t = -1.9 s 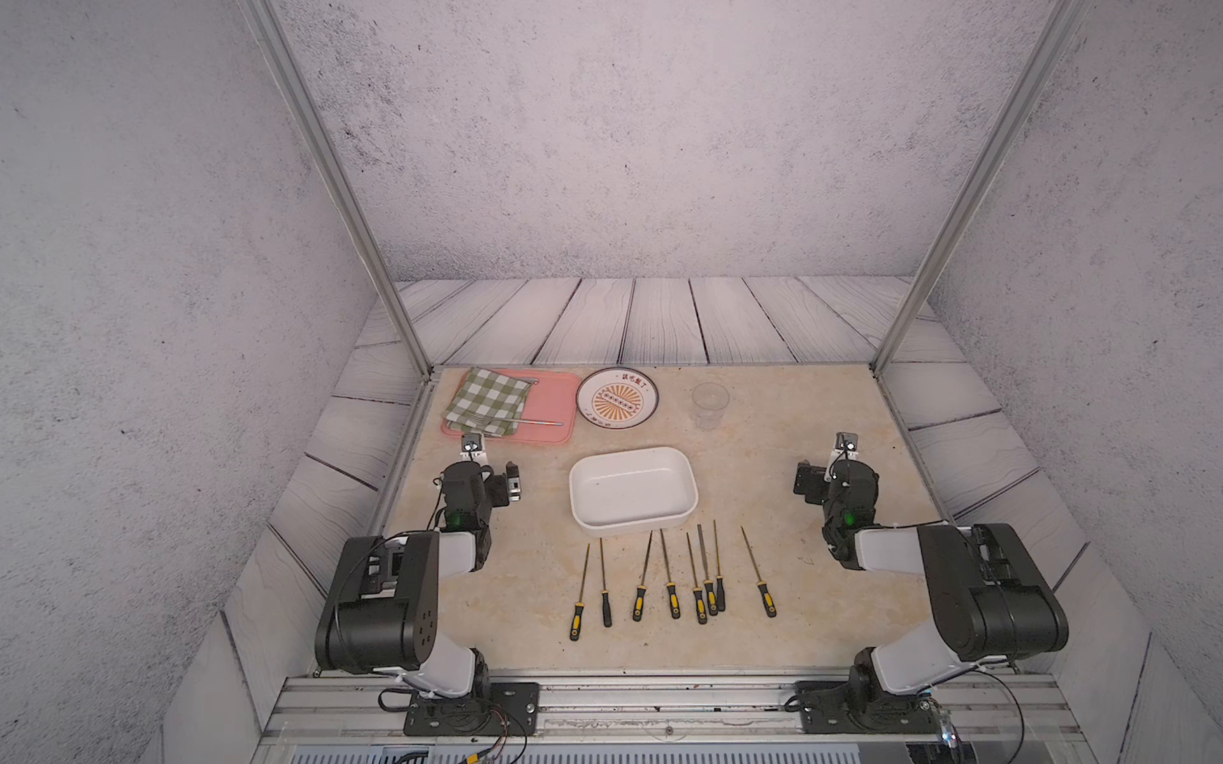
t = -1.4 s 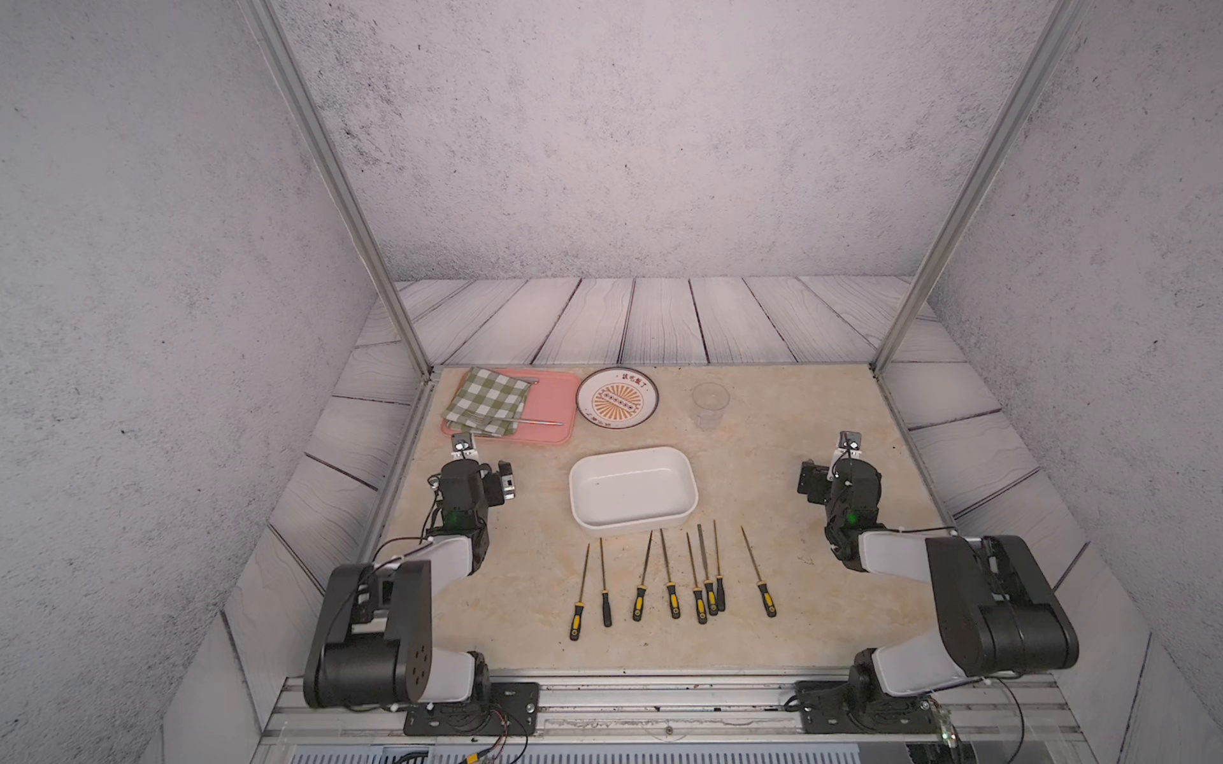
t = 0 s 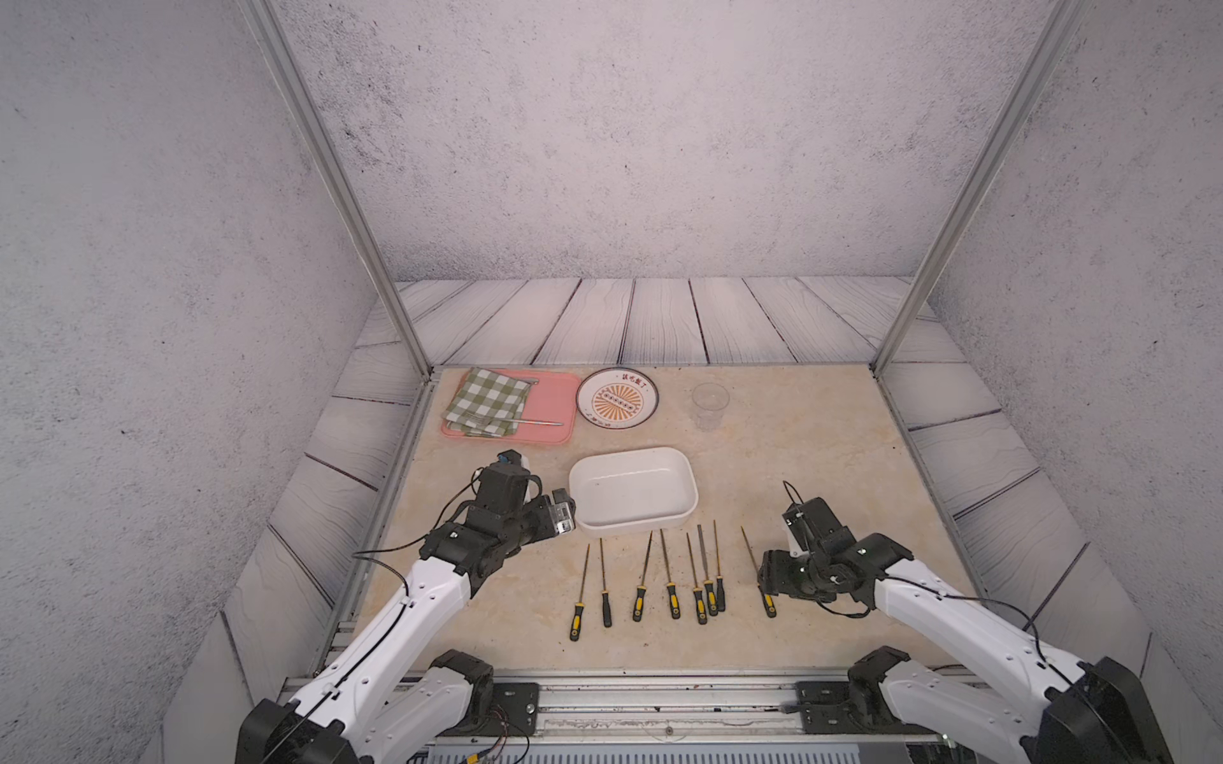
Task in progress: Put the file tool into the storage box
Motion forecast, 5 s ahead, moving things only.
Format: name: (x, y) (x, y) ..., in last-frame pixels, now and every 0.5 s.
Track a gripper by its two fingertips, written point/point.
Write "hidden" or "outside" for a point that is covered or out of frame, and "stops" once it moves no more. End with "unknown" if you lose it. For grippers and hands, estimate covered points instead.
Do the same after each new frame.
thin file with black-yellow handle: (761, 579) (761, 579) (761, 579) (761, 575) (737, 525) (680, 485) (650, 479) (644, 478) stops
robot's right gripper: (760, 578)/(793, 584) (757, 588)/(785, 589) (759, 595)/(783, 594) (762, 591)/(770, 590) (748, 547)/(754, 545) (692, 503)/(696, 497) (656, 489)/(657, 483) (649, 493)/(650, 487) (649, 482)/(649, 476) (647, 480)/(650, 457) (649, 464)/(660, 437)

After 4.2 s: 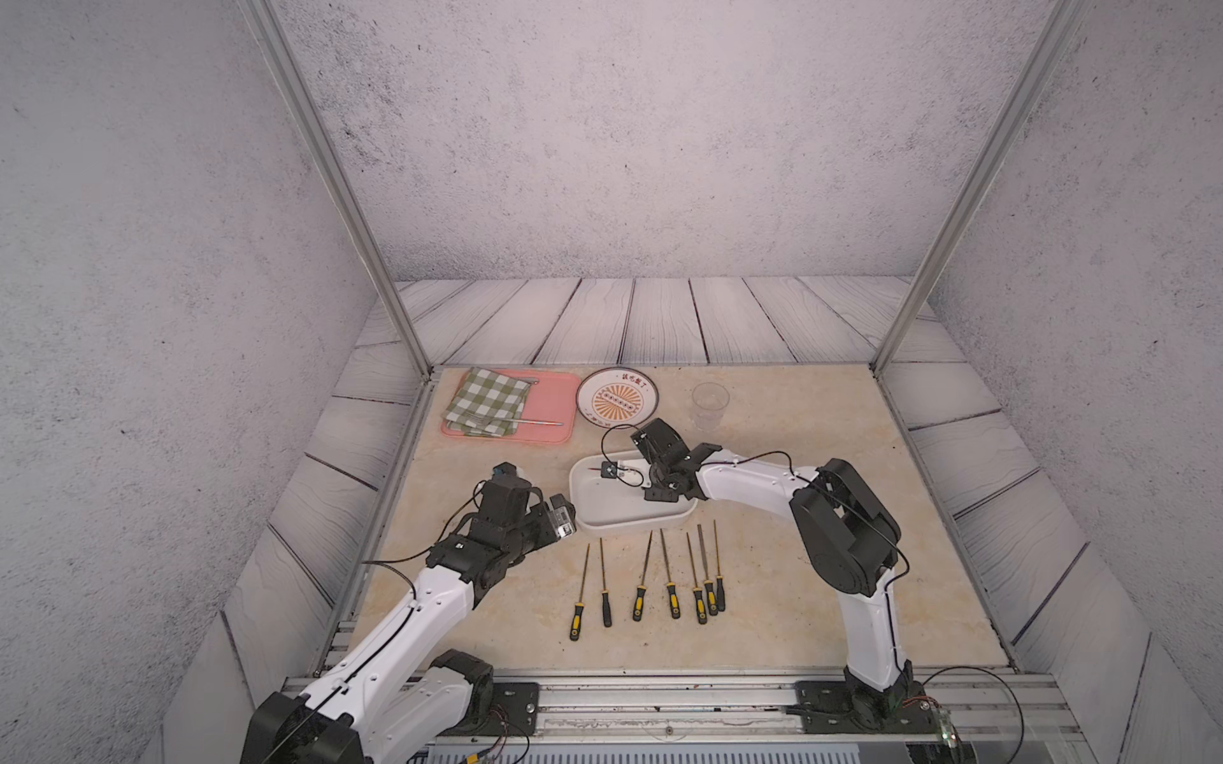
robot's left gripper: (532, 528)/(572, 510) (535, 530)/(575, 512) (539, 519)/(580, 503) (537, 520)/(578, 503) (547, 529)/(588, 513) (551, 525)/(591, 509) (561, 529)/(601, 514) stops
robot's right gripper: (650, 478)/(650, 468) (648, 481)/(651, 457) (659, 438)/(679, 416) (710, 523)/(738, 513) (727, 583)/(753, 580) (717, 584)/(741, 582) (735, 581)/(761, 579) (739, 587)/(763, 587) (741, 592)/(763, 592) (734, 586)/(756, 586) (733, 590)/(753, 589)

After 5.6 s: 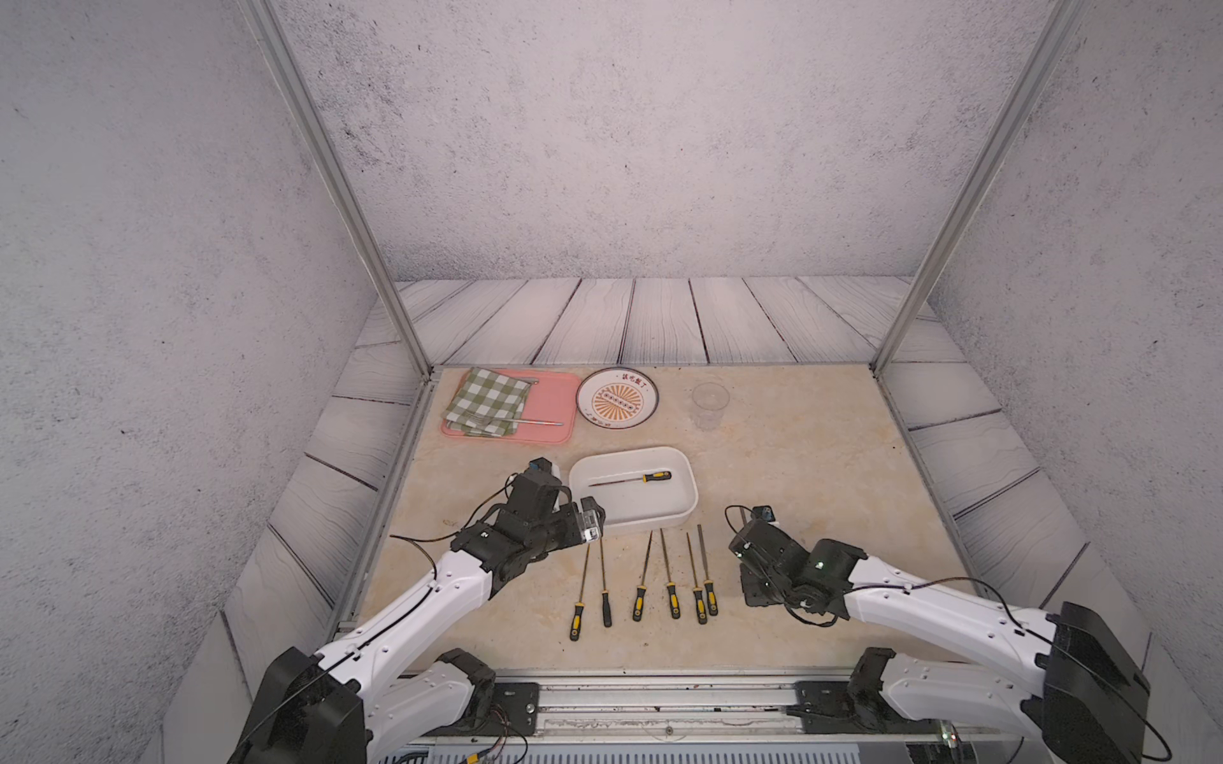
file with black-yellow handle: (749, 556) (691, 519) (633, 481) (632, 490) (631, 499) (633, 493) stops
robot's left gripper: (562, 526)/(603, 514) (548, 514)/(592, 502) (531, 519)/(571, 500) (529, 519)/(569, 499) (534, 519)/(574, 500) (537, 519)/(577, 500) (545, 514)/(584, 496) (560, 496)/(597, 480) (555, 518)/(592, 501) (562, 525)/(601, 510) (561, 527)/(600, 512)
robot's right gripper: (755, 579)/(762, 579) (719, 513)/(725, 508) (658, 495)/(660, 488) (649, 499)/(649, 493) (651, 502)/(651, 496) (649, 491)/(649, 482) (649, 485)/(655, 457) (690, 464)/(715, 444) (740, 534)/(769, 524) (728, 569)/(752, 565) (728, 582)/(751, 581)

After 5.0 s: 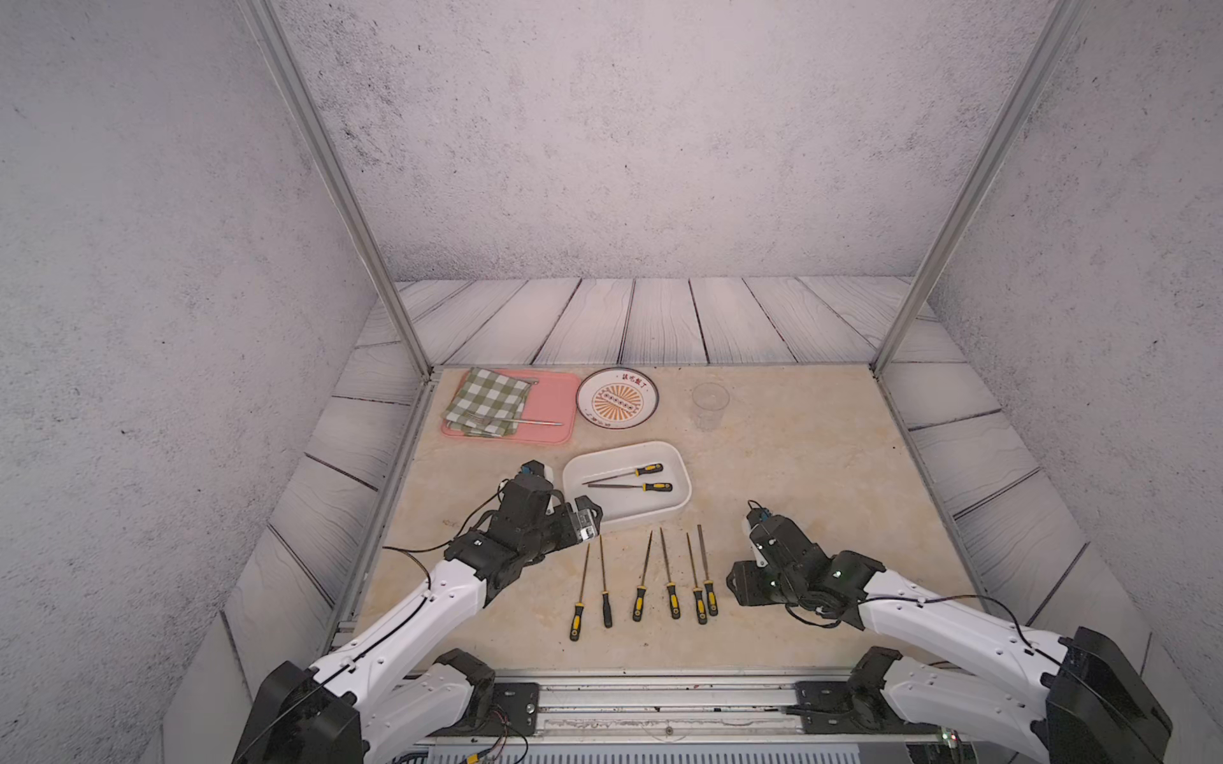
wide file with black-yellow handle: (707, 575) (707, 575) (707, 575) (709, 575) (705, 575) (705, 575) (704, 573) (712, 561) (702, 531) (681, 509) (658, 492)
robot's right gripper: (728, 582)/(751, 581) (716, 589)/(738, 587) (705, 588)/(728, 585) (705, 585)/(727, 581) (718, 588)/(740, 584) (714, 595)/(736, 587) (710, 594)/(727, 586) (719, 585)/(725, 582) (711, 555)/(717, 551) (697, 532)/(702, 526) (677, 506)/(680, 500)

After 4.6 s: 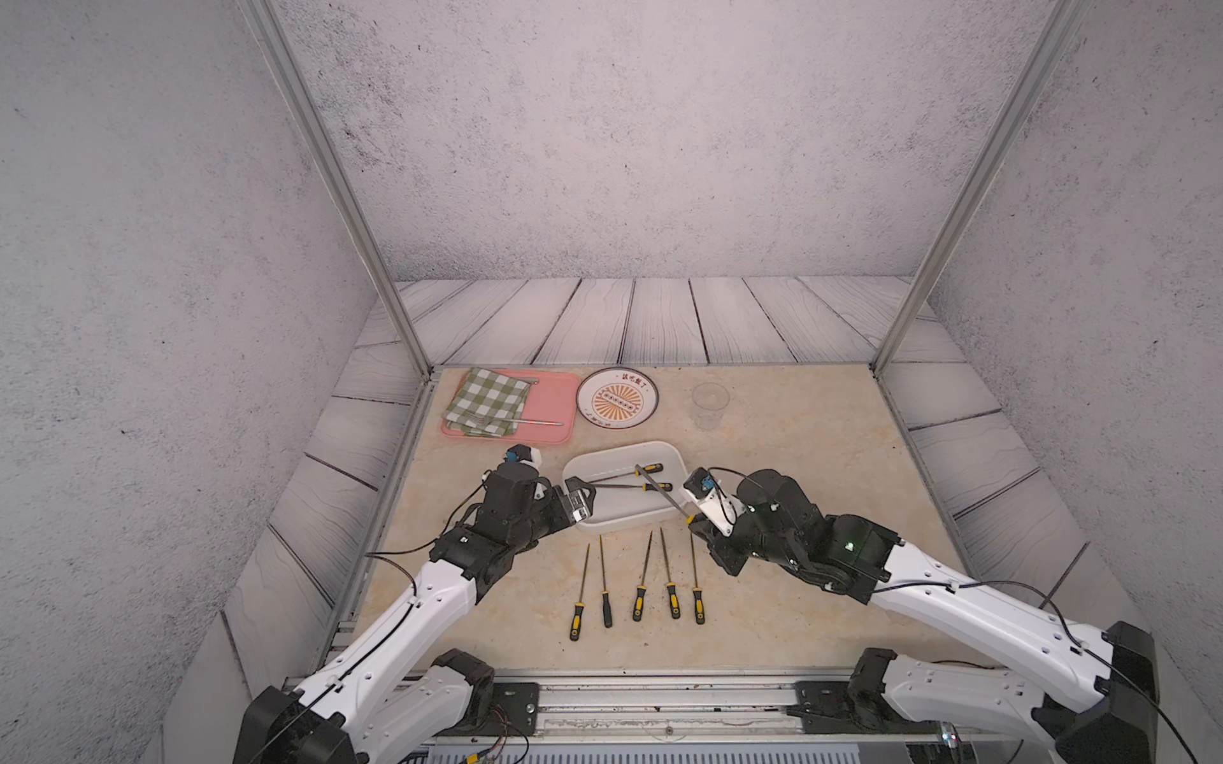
wide file with black-yellow handle: (675, 504) (652, 488) (632, 480) (626, 489) (628, 483) (624, 472) (631, 487) stops
robot's left gripper: (555, 507)/(592, 489) (549, 514)/(586, 496) (543, 517)/(581, 498) (536, 523)/(573, 502) (541, 528)/(578, 508) (543, 527)/(580, 507) (545, 527)/(582, 507) (546, 525)/(583, 505) (547, 525)/(584, 505) (558, 532)/(595, 515) (567, 533)/(606, 519)
robot's right gripper: (692, 527)/(696, 521) (673, 505)/(677, 499) (650, 492)/(652, 486) (644, 503)/(646, 497) (650, 496)/(651, 490) (641, 474)/(642, 468) (643, 476)/(645, 457) (649, 468)/(657, 444) (689, 492)/(711, 477) (723, 559)/(746, 551) (714, 583)/(741, 578)

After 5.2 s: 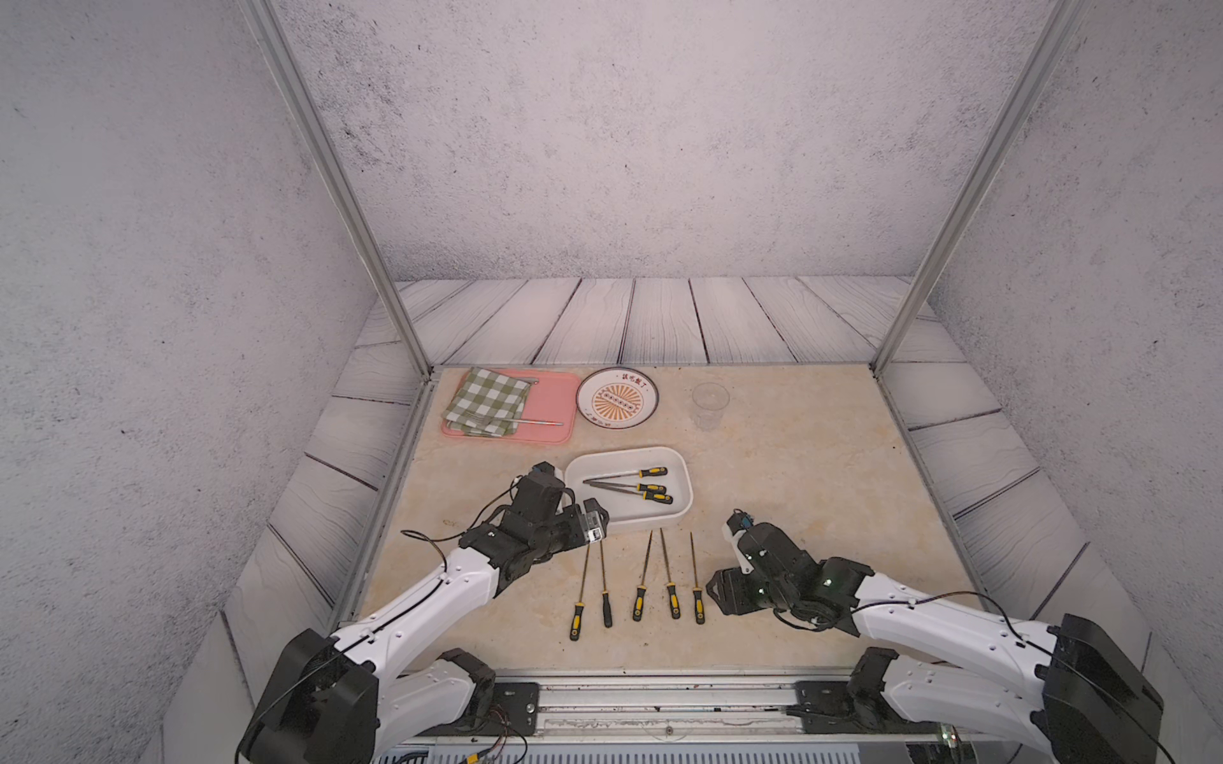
thin file with black-yellow handle: (697, 584) (697, 584) (696, 584) (694, 584) (696, 583) (707, 563) (677, 529) (641, 479) (635, 490) (637, 497) (640, 508)
robot's left gripper: (567, 531)/(607, 517) (566, 533)/(606, 518) (565, 530)/(605, 516) (564, 531)/(605, 516) (564, 530)/(605, 516) (563, 528)/(604, 514) (557, 528)/(598, 513) (546, 530)/(586, 512) stops
robot's right gripper: (707, 590)/(734, 584) (694, 597)/(721, 590) (688, 603)/(713, 594) (691, 604)/(709, 596) (706, 599)/(713, 596) (717, 592)/(723, 588) (692, 548)/(696, 541) (658, 491)/(661, 484) (652, 504)/(653, 497) (652, 500)/(653, 493) (650, 510)/(650, 493)

